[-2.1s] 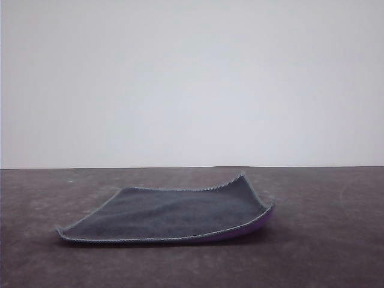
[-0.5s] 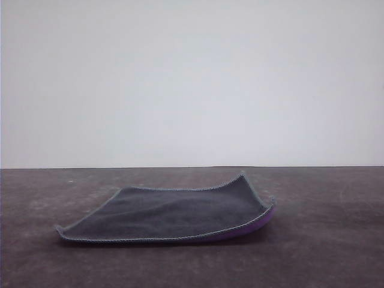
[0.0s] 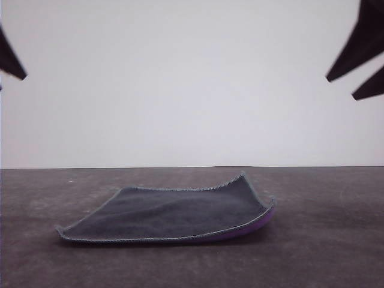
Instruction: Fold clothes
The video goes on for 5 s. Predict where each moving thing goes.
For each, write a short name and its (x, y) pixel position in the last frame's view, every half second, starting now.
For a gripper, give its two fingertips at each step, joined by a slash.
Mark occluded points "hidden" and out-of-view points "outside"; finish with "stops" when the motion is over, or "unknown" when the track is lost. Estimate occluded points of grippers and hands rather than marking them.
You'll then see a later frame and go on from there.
purple and gray cloth: (176, 214) (176, 214) (176, 214) (176, 214) (176, 214) (176, 214) (176, 214) (177, 214) (177, 213) (177, 211) (177, 204)
robot's left gripper: outside/(27, 71) (4, 111)/(41, 85) (64, 154)/(90, 128) (99, 180)/(121, 160) (131, 191)/(151, 171) (131, 191)/(152, 171) (120, 194)/(142, 174) (135, 195)/(155, 176) (135, 192)/(136, 192) (134, 193)/(134, 193) (130, 174)/(130, 174)
robot's right gripper: (325, 73)/(356, 96) (316, 85)/(347, 111) (271, 123)/(293, 152) (252, 146)/(271, 171) (246, 154)/(264, 178) (230, 171)/(243, 190) (220, 173)/(232, 189) (223, 176)/(231, 186) (230, 183)/(230, 183) (229, 180)/(229, 180) (230, 168)/(230, 168)

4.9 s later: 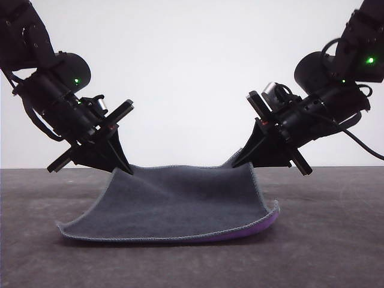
purple and gray cloth: (176, 205) (178, 203) (178, 203) (176, 211) (175, 208) (173, 225) (172, 228) (172, 228) (172, 227) (150, 222) (119, 216)
robot's left gripper: (131, 176)/(131, 176) (127, 181)/(127, 181) (119, 177)/(119, 177) (107, 191)/(108, 191) (76, 163)/(101, 140) (1, 69)/(27, 45) outside outside stops
robot's right gripper: (231, 166)/(231, 166) (231, 166)/(231, 166) (239, 164)/(239, 164) (242, 183)/(243, 183) (267, 144)/(279, 160) (299, 112)/(326, 140) (281, 164)/(308, 191) (255, 203)/(274, 227) (255, 216)/(255, 216) (183, 152)/(183, 152) (96, 177)/(104, 187)

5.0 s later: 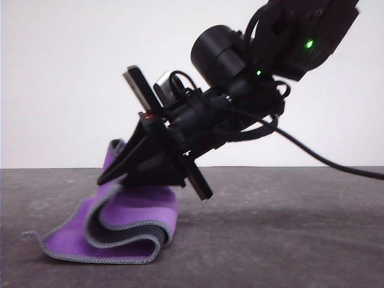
purple and gray cloth: (119, 216) (112, 222) stops
robot's left gripper: outside outside outside outside/(9, 52) outside/(12, 69) (4, 74)/(4, 74) outside outside outside stops
robot's right gripper: (96, 177)/(104, 187) (91, 111)/(105, 141) (242, 89)/(259, 100) (330, 66)/(347, 75) (352, 95)/(366, 101) (358, 95)/(359, 96) (358, 95)/(359, 96) (358, 95)/(359, 96) (358, 95)/(359, 95) (358, 95)/(359, 95) outside

